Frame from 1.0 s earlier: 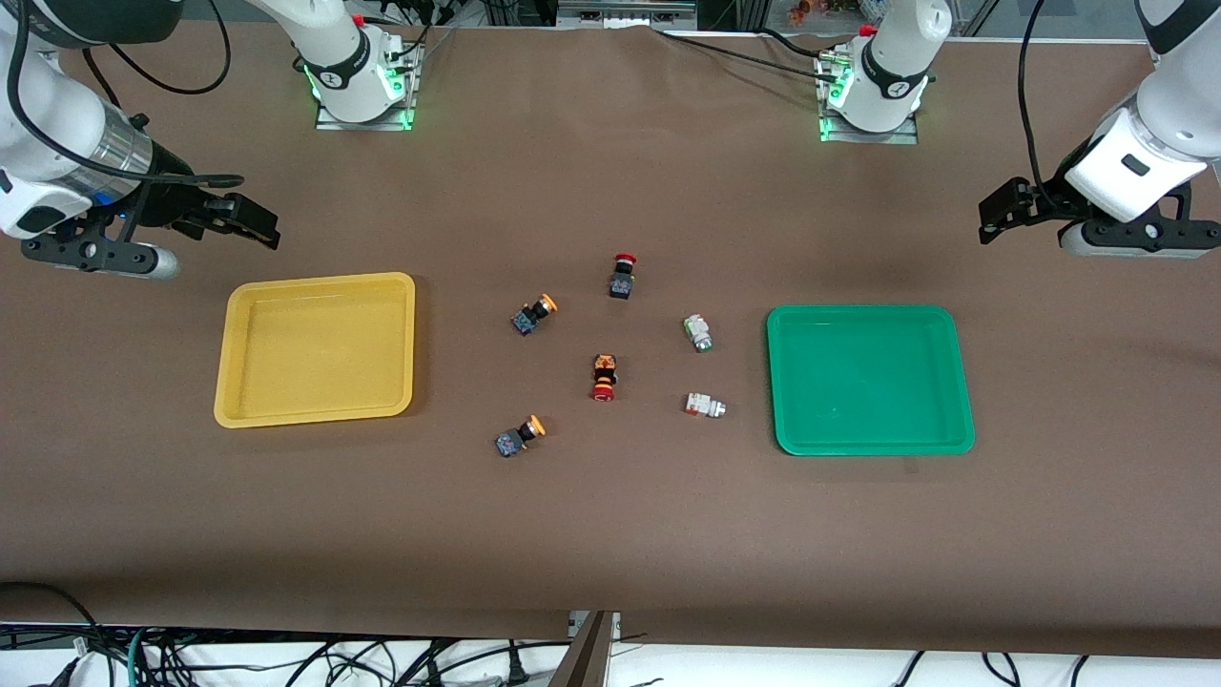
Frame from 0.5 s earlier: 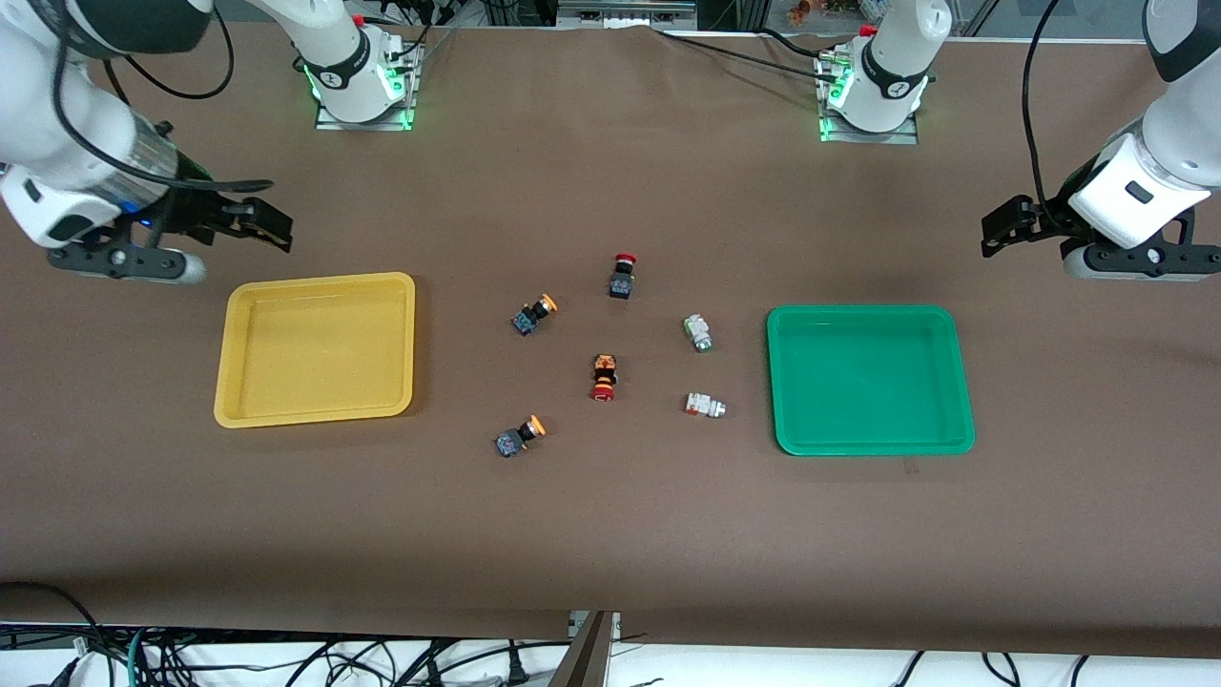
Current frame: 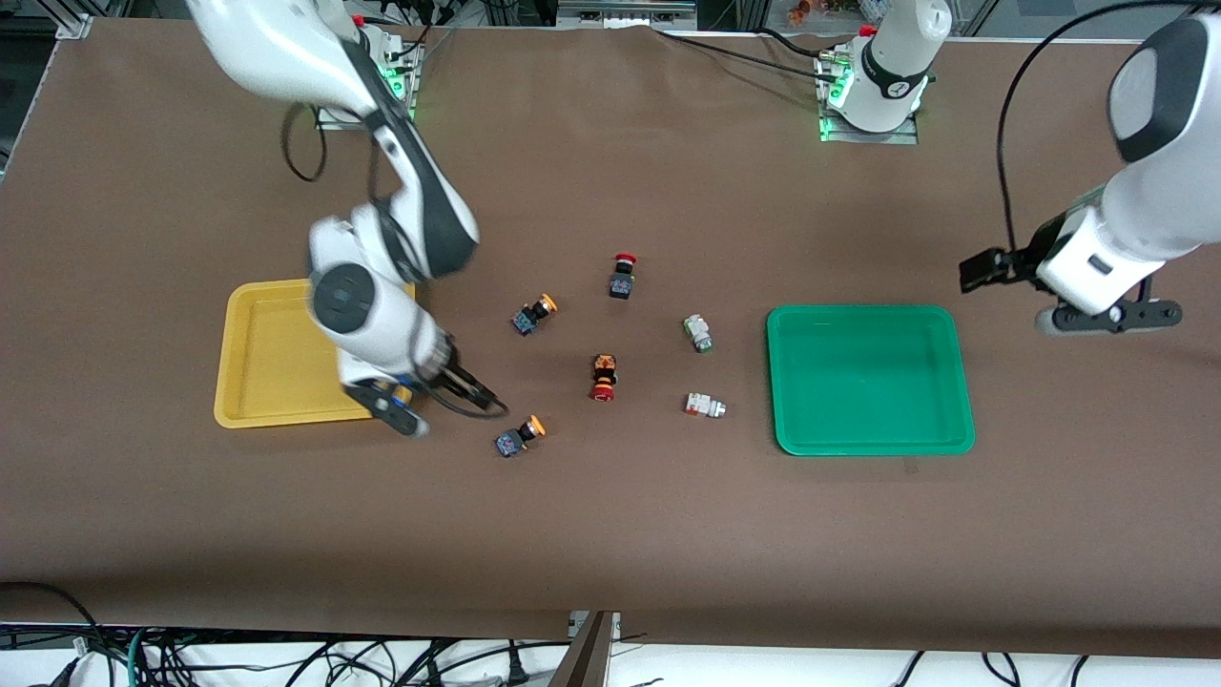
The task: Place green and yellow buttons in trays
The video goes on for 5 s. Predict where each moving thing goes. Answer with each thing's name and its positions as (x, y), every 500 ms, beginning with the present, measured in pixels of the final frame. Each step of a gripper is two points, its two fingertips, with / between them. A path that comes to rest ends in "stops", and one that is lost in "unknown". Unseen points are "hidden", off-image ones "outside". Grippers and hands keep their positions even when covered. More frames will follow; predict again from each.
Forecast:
yellow-capped black button: (519, 435) (519, 435) (519, 435) (437, 405) (326, 366) (326, 359) (326, 359) (326, 359) (326, 359) hidden hidden
yellow-capped black button: (532, 313) (532, 313) (532, 313) (532, 313) (532, 313) (532, 313) (532, 313) (525, 313) (511, 314) (386, 333) (374, 336)
white and green button: (706, 405) (706, 405) hidden hidden hidden hidden (864, 399) (856, 398) stops
robot's left gripper: (965, 285)/(1033, 282) (820, 385)/(874, 355) (701, 426)/(726, 380) (692, 431)/(708, 387) (708, 416)/(715, 400) (799, 401)/(813, 386) (855, 406)/(872, 396) (811, 389)/(859, 367) (713, 344)/(761, 326) (671, 340)/(717, 327) (690, 333)/(707, 328)
robot's right gripper: (436, 368)/(479, 397) (507, 420)/(538, 456) (517, 429)/(532, 447) (445, 404)/(464, 416) (322, 357)/(343, 363) (342, 340)/(384, 358) (489, 301)/(524, 330) (516, 292)/(544, 317) (513, 303)/(525, 313) (373, 320)/(390, 327) (362, 322)/(391, 333)

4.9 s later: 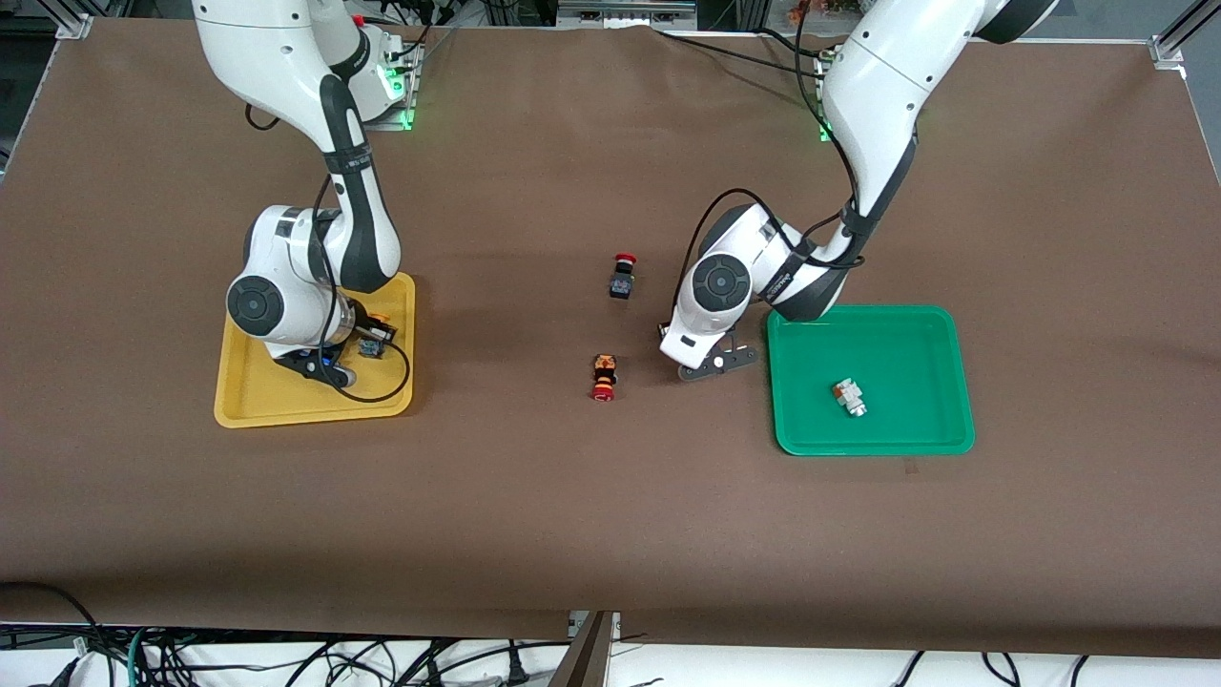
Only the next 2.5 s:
white and green button: hidden (794, 345) (862, 368) (893, 378) stops
robot's left gripper: (684, 336)/(703, 331) (760, 335)/(779, 331) (892, 369)/(912, 366) (881, 378)/(927, 372) (946, 367)/(1018, 361) (1016, 272)/(1094, 273)
robot's right gripper: (365, 322)/(387, 331) (353, 311)/(401, 330) (289, 254)/(350, 265) (186, 210)/(251, 217) (169, 201)/(240, 207) (167, 204)/(239, 210)

